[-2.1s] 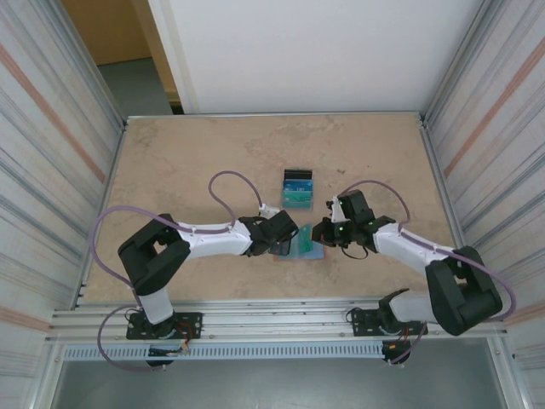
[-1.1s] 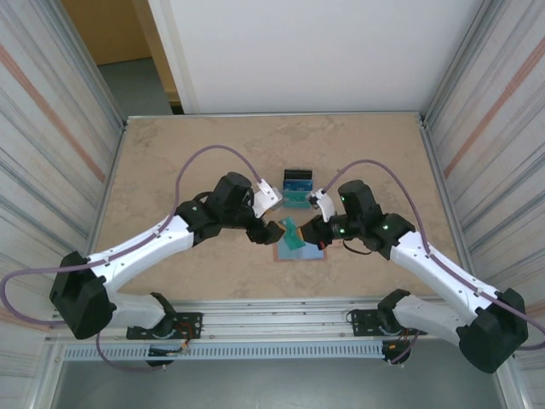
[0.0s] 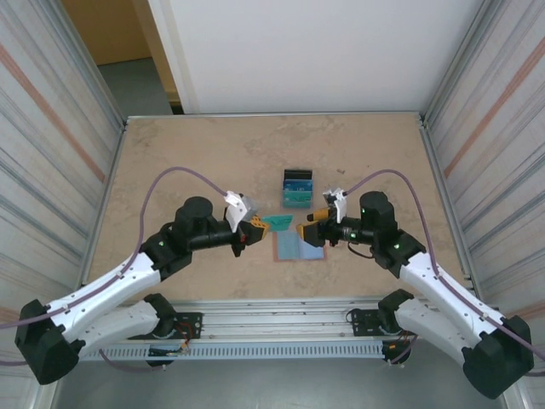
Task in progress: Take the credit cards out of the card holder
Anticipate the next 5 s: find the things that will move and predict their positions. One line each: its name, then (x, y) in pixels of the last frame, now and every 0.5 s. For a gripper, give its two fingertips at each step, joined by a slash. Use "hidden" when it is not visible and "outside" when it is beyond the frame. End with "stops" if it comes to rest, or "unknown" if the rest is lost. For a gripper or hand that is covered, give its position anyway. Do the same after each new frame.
teal credit card: (277, 223) (278, 224) (279, 224) (280, 225) (286, 229) (286, 238) (284, 244) (282, 227) (286, 201) (295, 187) (298, 182)
robot's left gripper: (269, 225)/(269, 225) (272, 222)/(273, 222) (273, 224)/(273, 224) (271, 223)/(274, 230) (262, 218)/(268, 235) (277, 225)/(279, 240) (279, 239)/(279, 246) (277, 234)/(278, 234) (278, 199)/(278, 200) (289, 186)/(289, 187) (293, 183)/(293, 183)
robot's right gripper: (298, 223)/(308, 214) (283, 225)/(288, 214) (283, 219)/(283, 216) (286, 221)/(287, 220) (292, 226)/(292, 226) (285, 242)/(285, 241) (285, 244)/(285, 243) (286, 241)/(291, 228) (304, 217)/(326, 201) (322, 202)/(352, 199) (333, 198)/(363, 201)

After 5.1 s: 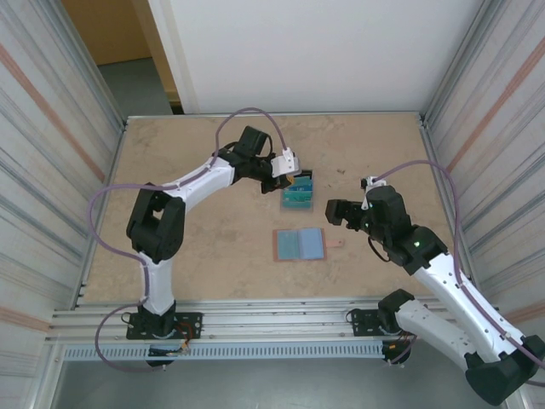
teal credit card: (299, 181) (299, 189) (299, 194) stops
robot's left gripper: (294, 181)/(294, 181) (294, 188)/(294, 188) (295, 192)/(295, 192) (295, 191)/(295, 192) (296, 191)/(296, 193) (294, 184)/(295, 187) (266, 186)/(276, 208) (244, 200)/(265, 223) (220, 209)/(247, 224) (205, 214)/(235, 224) (205, 216)/(235, 226)
robot's right gripper: (334, 199)/(364, 203) (335, 200)/(365, 204) (335, 199)/(365, 204) (335, 199)/(365, 204) (335, 201)/(364, 205) (336, 205)/(365, 210) (321, 218)/(351, 219) (300, 229)/(329, 226) (282, 234)/(304, 229) (276, 241)/(294, 236) (275, 247)/(290, 242)

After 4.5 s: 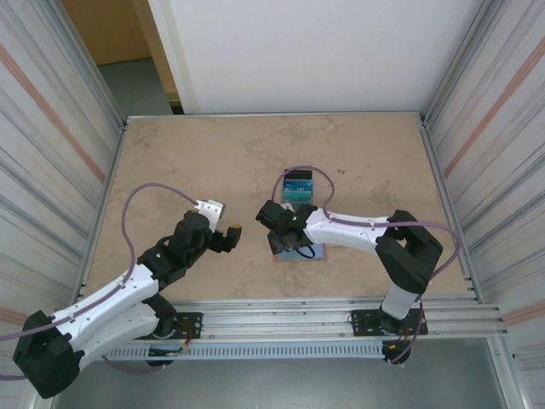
teal credit card: (288, 245) (288, 245) (288, 245) (286, 246) (285, 248) (286, 247) (282, 248) (278, 250) stops
robot's left gripper: (205, 214)/(235, 224) (205, 216)/(235, 226) (205, 216)/(235, 227) (206, 215)/(235, 225) (207, 213)/(237, 223) (208, 211)/(238, 222) (224, 225)/(253, 234) (234, 243)/(263, 249) stops
robot's right gripper: (277, 240)/(295, 235) (274, 247)/(291, 242) (276, 248)/(289, 244) (277, 248)/(283, 246) (282, 249)/(290, 246) (286, 247)/(286, 247) (282, 247)/(283, 247) (282, 247)/(283, 247) (285, 246)/(291, 245) (304, 239)/(314, 239) (323, 232)/(332, 233)

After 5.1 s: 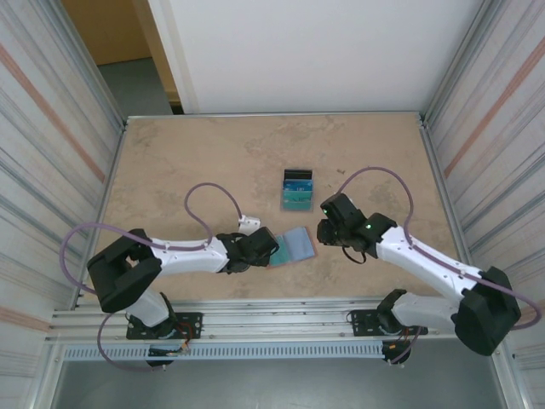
robot's right gripper: (322, 228)/(332, 229) (295, 235)/(300, 236) (293, 237)/(298, 237) (302, 243)/(306, 243) (296, 238)/(302, 239) (282, 242)/(287, 243) (281, 245)/(286, 246) stops

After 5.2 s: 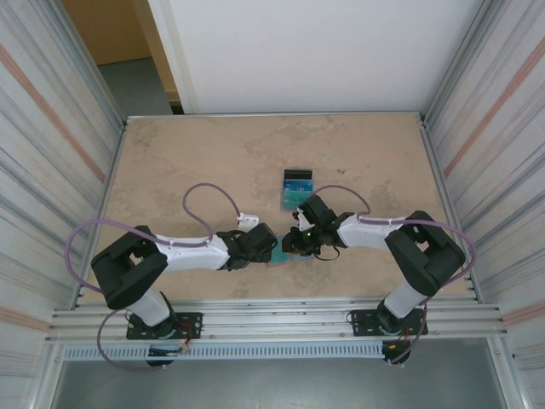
teal credit card: (278, 248) (277, 248) (277, 247) (277, 247) (277, 246) (278, 244) (280, 243) (284, 243) (290, 243) (299, 244) (293, 233)
robot's left gripper: (235, 241)/(264, 245) (234, 241)/(264, 245) (234, 240)/(264, 244) (234, 239)/(264, 243) (234, 239)/(263, 243) (234, 239)/(263, 243) (234, 239)/(263, 243) (234, 239)/(263, 243) (232, 236)/(261, 240) (231, 234)/(260, 239) (234, 220)/(264, 228)
robot's right gripper: (282, 247)/(286, 248) (282, 246)/(288, 247) (280, 247)/(285, 248) (281, 244)/(284, 246) (281, 240)/(283, 241) (284, 238)/(286, 239) (287, 237)/(288, 238) (290, 239)/(290, 239) (295, 238)/(296, 238) (304, 238)/(305, 238) (303, 227)/(303, 227)

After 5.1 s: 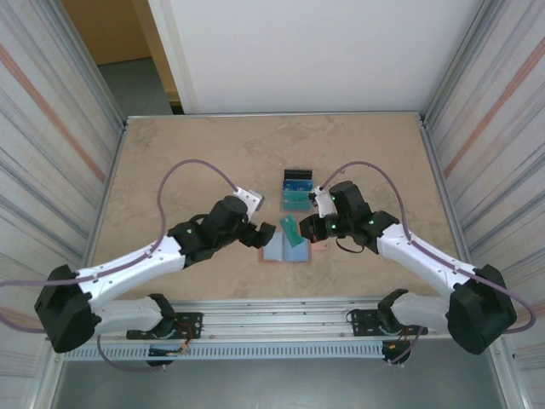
teal credit card: (291, 230) (285, 234) (282, 237) (279, 236) (274, 233) (269, 230) (266, 229) (270, 233) (277, 241) (280, 238) (282, 233)
robot's left gripper: (244, 209)/(270, 224) (265, 220)/(274, 238) (278, 238)/(278, 240) (278, 239)/(278, 239) (264, 235)/(264, 235) (261, 230)/(262, 230) (265, 233)/(265, 234) (259, 228)/(263, 240) (264, 219)/(268, 236) (275, 238)/(275, 239) (274, 217)/(274, 217)
robot's right gripper: (298, 225)/(298, 224) (291, 226)/(291, 226) (288, 230)/(288, 230) (286, 229)/(295, 217) (294, 221)/(306, 206) (289, 226)/(295, 209) (276, 229)/(276, 221) (279, 228)/(279, 227) (286, 236)/(286, 236) (286, 237)/(286, 237) (293, 230)/(303, 210)

